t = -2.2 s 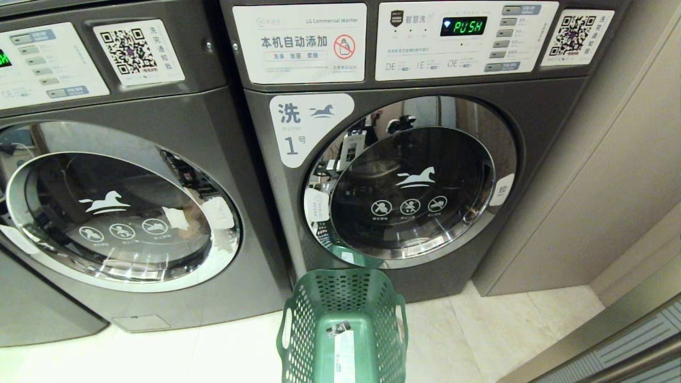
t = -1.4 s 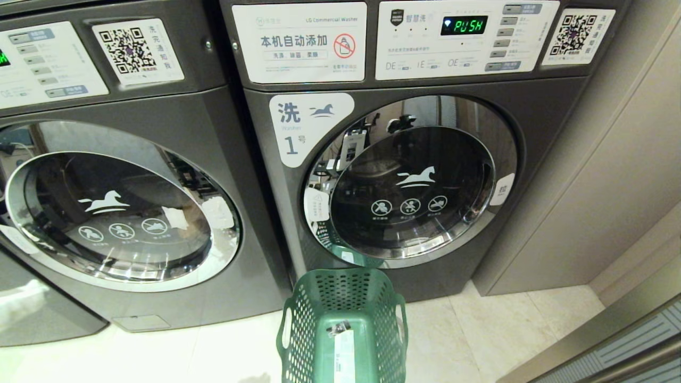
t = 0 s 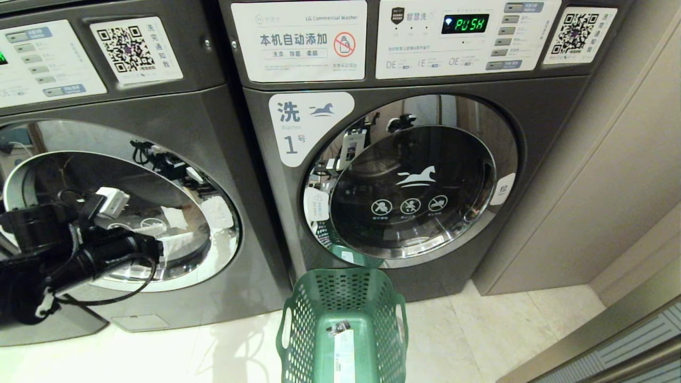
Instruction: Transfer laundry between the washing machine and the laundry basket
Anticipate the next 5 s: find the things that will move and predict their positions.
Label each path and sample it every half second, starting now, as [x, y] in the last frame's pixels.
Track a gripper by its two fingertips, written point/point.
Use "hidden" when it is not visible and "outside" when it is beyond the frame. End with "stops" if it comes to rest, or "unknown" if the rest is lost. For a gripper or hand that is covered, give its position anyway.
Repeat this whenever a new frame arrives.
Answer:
robot's left gripper: [161, 230]/[191, 237] [171, 224]/[197, 236] [173, 218]/[199, 233] [179, 218]/[204, 233] [193, 214]/[216, 229] [203, 212]/[226, 226] [207, 212]/[229, 225] [212, 211]/[231, 224] [211, 214]/[230, 226] [199, 217]/[219, 229] [204, 212]/[220, 224]

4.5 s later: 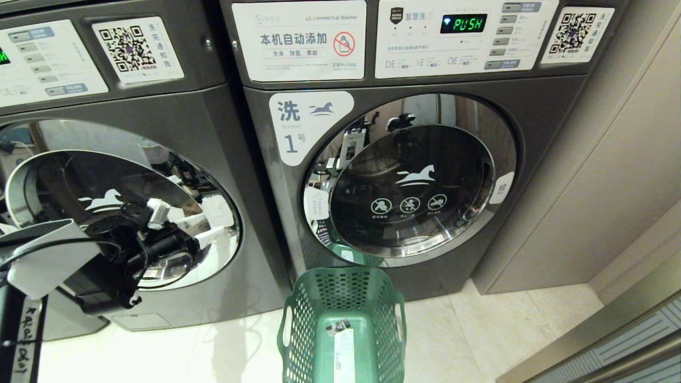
robot's left gripper: [199, 217]/[218, 229] [204, 211]/[220, 223] [208, 210]/[225, 225] [211, 210]/[227, 226] [213, 215]/[228, 232] [217, 210]/[231, 226] [222, 210]/[235, 229] [237, 211]/[247, 231] [237, 214]/[248, 233] [239, 219]/[249, 240] [239, 224]/[248, 245]

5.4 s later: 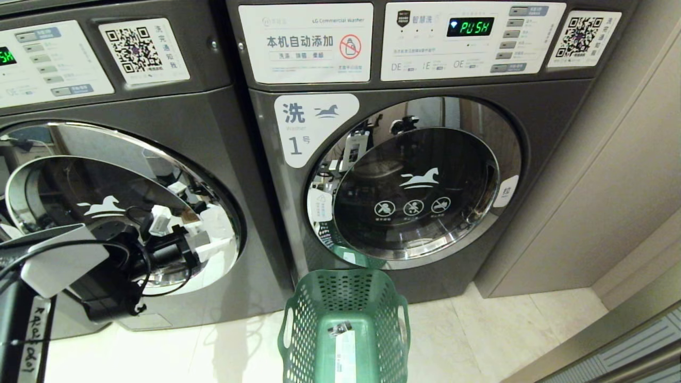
round glass washer door with chrome rim: [112, 210] [110, 210] [110, 211] [105, 215] [89, 238] [63, 277] [38, 309] [21, 316] [17, 317] [24, 315] [30, 312]
robot's left gripper: [234, 230]/[242, 252] [214, 233]/[223, 253] [183, 235]/[195, 253] [152, 233]/[166, 249] outside/[32, 214] outside outside outside outside [120, 262]/[122, 262] outside

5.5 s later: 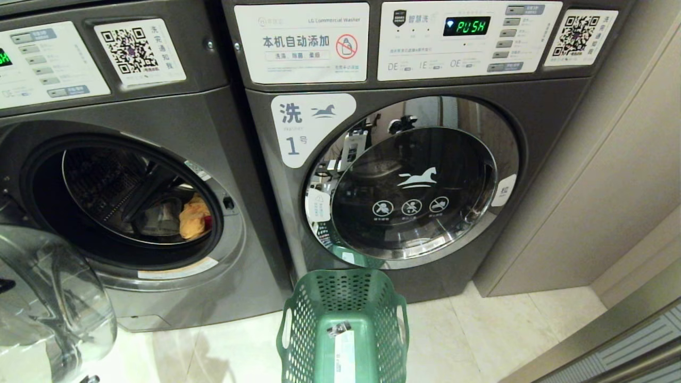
round glass washer door with chrome rim: [36, 310] [26, 312] [17, 315] [7, 318] [6, 308] [6, 301] stops
robot's left gripper: outside outside outside outside outside outside [41, 350]/[44, 350] outside outside stops

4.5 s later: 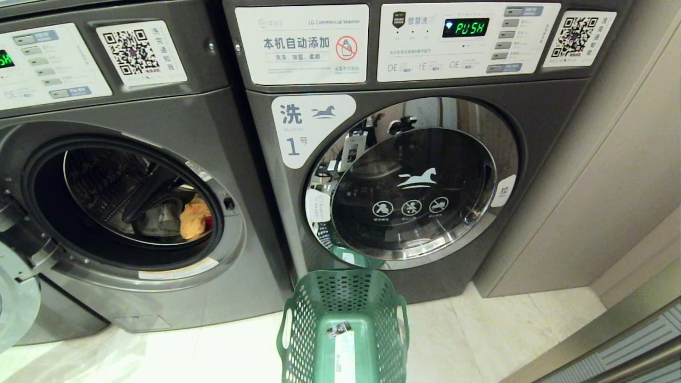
round glass washer door with chrome rim: [6, 299] [5, 301] [13, 304] [24, 302] [38, 298] [56, 295] [68, 293] [84, 282] [107, 265] [144, 238] [138, 229]

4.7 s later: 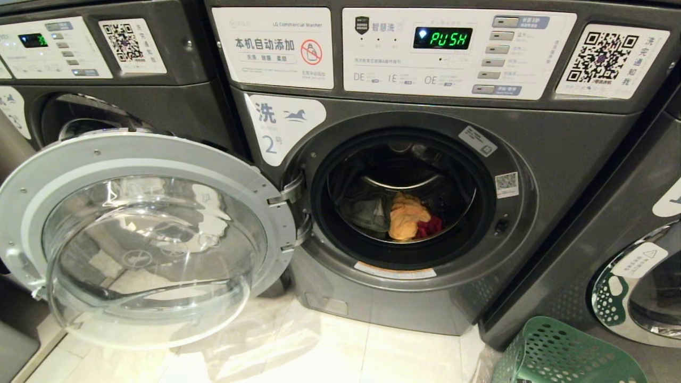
round glass washer door with chrome rim: [146, 236] [134, 226] [122, 216] [113, 206] [105, 196] stops
robot's right gripper: outside outside outside outside outside outside outside outside [565, 378]/[566, 376] [486, 342]/[486, 340] [402, 296]/[404, 295]

